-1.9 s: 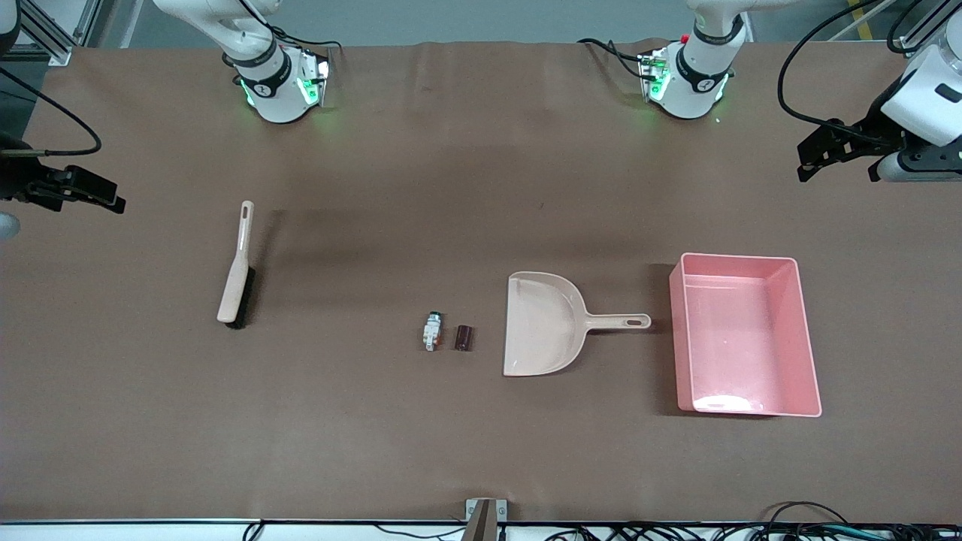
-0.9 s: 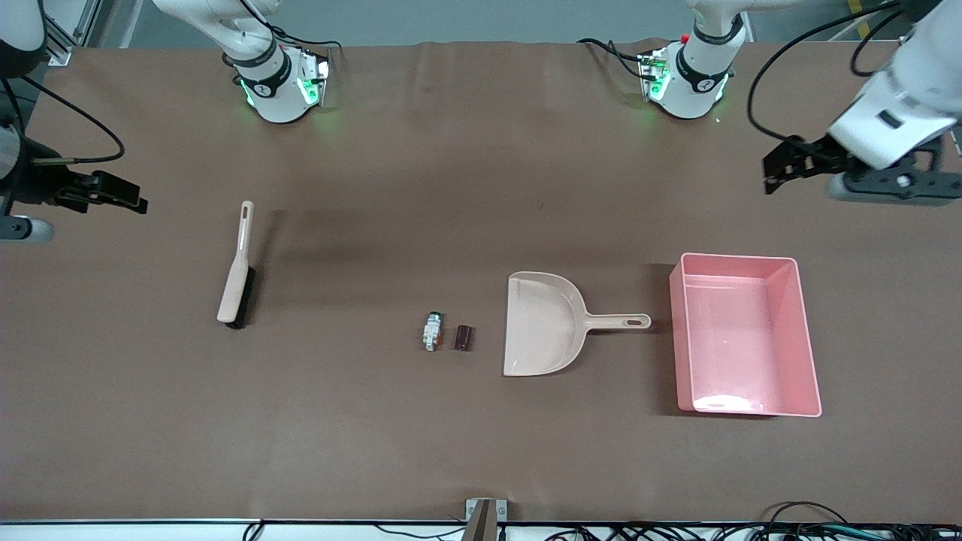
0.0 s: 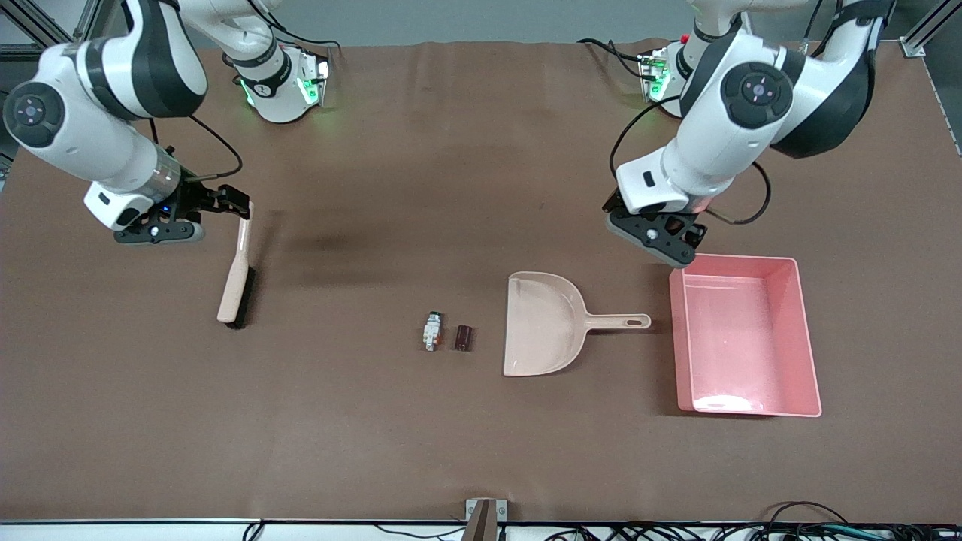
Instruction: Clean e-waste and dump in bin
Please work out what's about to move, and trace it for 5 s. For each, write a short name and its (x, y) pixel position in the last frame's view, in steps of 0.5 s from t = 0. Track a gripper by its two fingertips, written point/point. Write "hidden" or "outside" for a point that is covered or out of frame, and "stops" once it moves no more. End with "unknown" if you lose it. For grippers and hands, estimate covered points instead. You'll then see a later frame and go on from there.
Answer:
hand brush with black bristles: (239, 270) (239, 270) (239, 270) (239, 270) (239, 270) (239, 270) (241, 270) (241, 270) (257, 267) (298, 268) (343, 271)
robot's left gripper: (614, 228)/(660, 253) (608, 248)/(639, 284) (606, 276)/(622, 315) (599, 293)/(605, 330) (598, 304)/(599, 339) (596, 303)/(597, 337) (598, 306)/(597, 338) (593, 307)/(593, 336) (593, 314)/(592, 334) stops
robot's right gripper: (200, 219)/(245, 215) (208, 227)/(249, 227) (222, 244)/(261, 244) (218, 246)/(252, 245) (226, 246)/(251, 245) (232, 246)/(250, 245) (237, 246)/(247, 246) (238, 246)/(248, 246) (240, 244)/(250, 243) (300, 238)/(311, 238) (339, 252)/(350, 252)

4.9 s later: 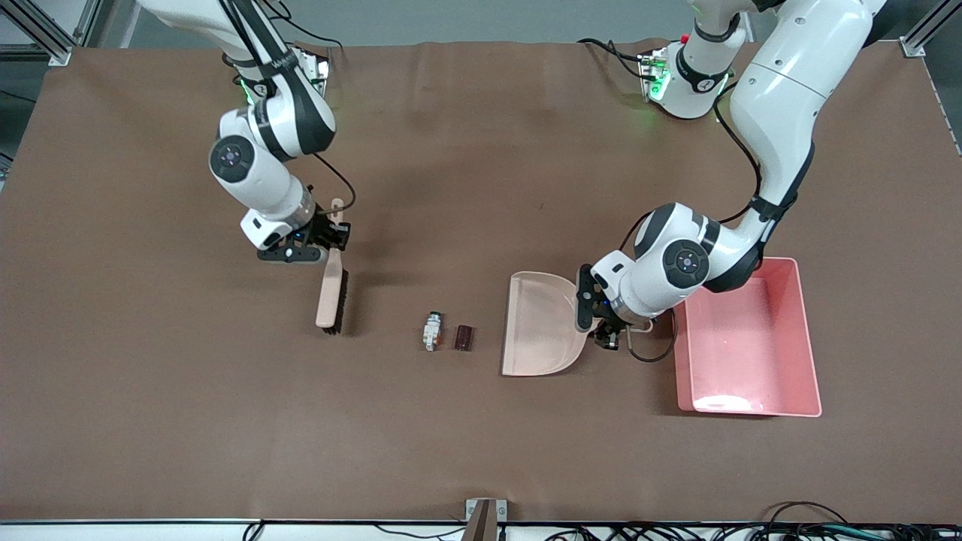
hand brush with black bristles: (334, 270) (374, 274) (408, 279) (426, 288) (448, 290) (480, 283) (508, 277) (508, 280) (484, 282) (410, 280) (290, 257)
beige dustpan: (559, 323) (564, 328) (564, 330) (552, 324) (547, 323) (545, 323) (544, 323) (544, 323) (545, 325) (546, 331) (544, 344)
small white and green electronic part: (433, 331) (433, 331) (433, 331) (436, 332) (454, 335) (482, 337) (507, 338) (512, 336) (515, 337) (517, 343) (515, 356)
dark brown capacitor: (463, 338) (463, 338) (463, 338) (463, 338) (473, 340) (511, 346) (544, 352) (544, 352) (545, 354) (548, 360) (548, 373)
robot's left gripper: (594, 320)/(594, 334) (596, 321)/(596, 335) (596, 322)/(596, 336) (585, 318)/(585, 332) (578, 317)/(578, 331) (576, 317)/(576, 331) (577, 316)/(576, 331) (576, 317)/(576, 331) (577, 317)/(577, 331) (579, 324)/(580, 338) (577, 331)/(579, 346)
robot's right gripper: (331, 247)/(342, 247) (378, 250)/(388, 250) (406, 257)/(416, 258) (425, 263)/(436, 264) (444, 271)/(454, 273) (473, 270)/(484, 271) (514, 252)/(524, 254) (527, 249)/(535, 252) (503, 258)/(513, 262) (415, 257)/(425, 260) (289, 225)/(299, 228)

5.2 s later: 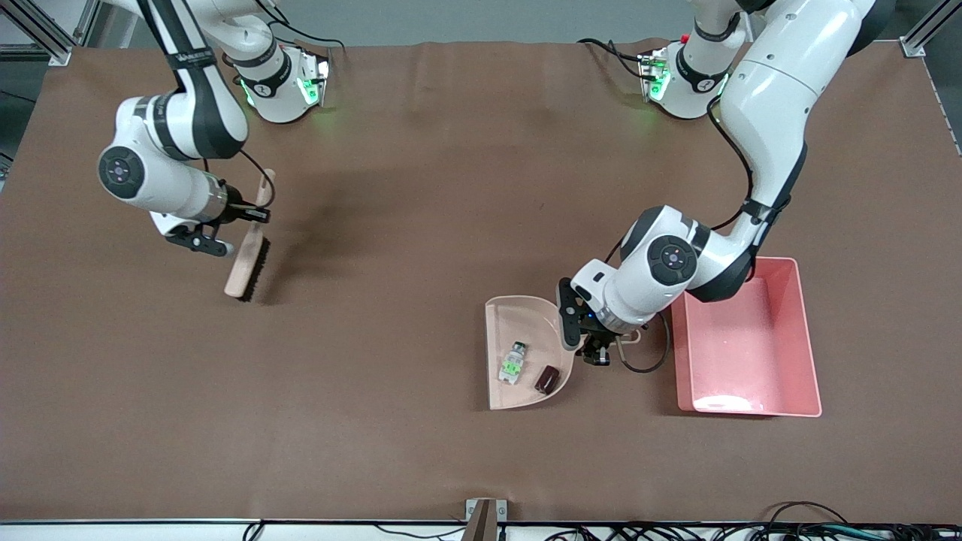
hand brush with black bristles: (253, 240) (234, 250) stops
beige dustpan: (544, 350) (582, 375) (631, 391) (679, 380) (735, 359) (796, 330) (841, 314) (845, 318) (847, 329) (776, 337) (690, 345)
small white and green electronic part: (514, 362) (553, 389) (601, 404) (648, 393) (701, 371) (755, 340) (799, 323) (763, 328) (727, 326) stops
dark brown capacitor: (547, 380) (592, 405) (645, 418) (683, 402) (726, 376) (776, 346) (818, 329) (788, 329) (736, 352) (727, 352) (727, 348)
robot's left gripper: (579, 338)/(581, 353) (621, 359)/(625, 376) (670, 369)/(677, 386) (720, 357)/(728, 374) (777, 343)/(784, 361) (841, 324)/(845, 341) (890, 309)/(893, 326) (903, 313)/(904, 330) (904, 320)/(905, 338) (842, 332)/(847, 350) (730, 329)/(737, 347)
robot's right gripper: (254, 215)/(265, 217) (232, 226)/(243, 226) (225, 233)/(235, 233) (223, 233)/(236, 233) (198, 243)/(235, 244) (184, 252)/(223, 253) (119, 227)/(166, 226) (60, 184)/(117, 181) (61, 187)/(121, 182) (36, 188)/(101, 185) (5, 188)/(71, 188)

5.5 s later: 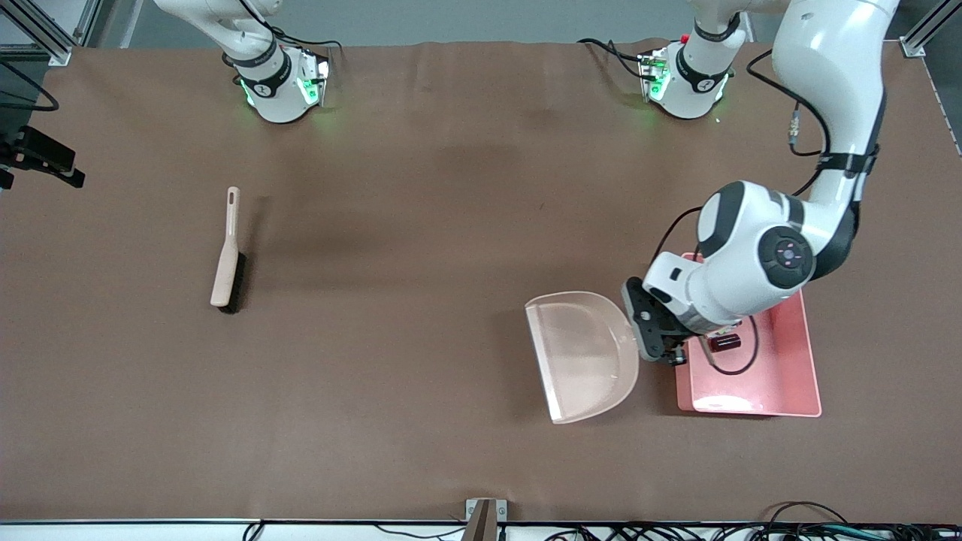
beige dustpan: (597, 353) (566, 352) (560, 343) (560, 332) (550, 326) (547, 325) (545, 322) stops
robot's left gripper: (639, 331)/(644, 348) (599, 334)/(603, 350) (597, 329)/(600, 344) (593, 322)/(594, 337) (581, 318)/(582, 332) (579, 317)/(579, 331) (576, 316)/(577, 330) (573, 314)/(573, 328) (573, 308)/(574, 337) (599, 306)/(624, 345) (661, 280)/(708, 308)

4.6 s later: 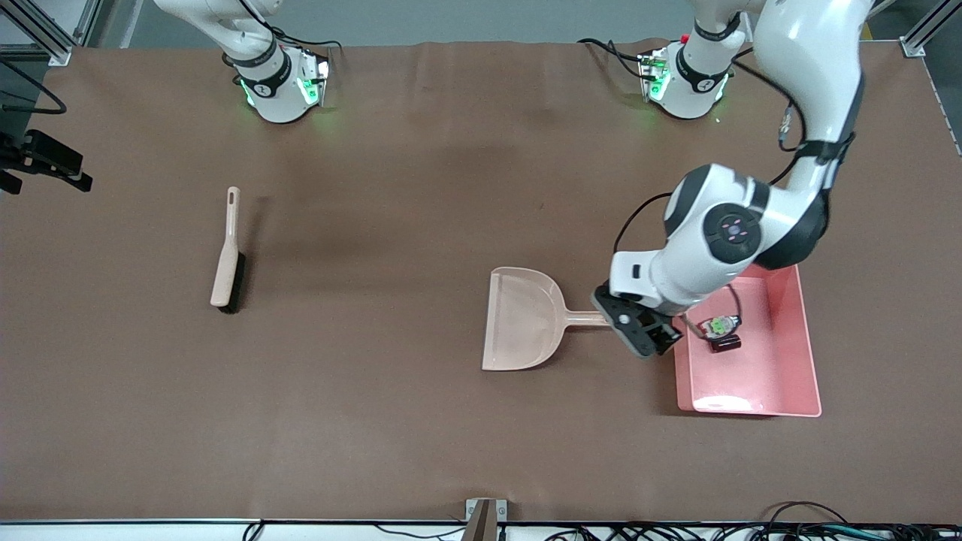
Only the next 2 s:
robot's left gripper: (611, 305)/(642, 343) (671, 268)/(723, 292) (761, 233)/(824, 243) (800, 191)/(865, 196) (798, 169)/(861, 171)

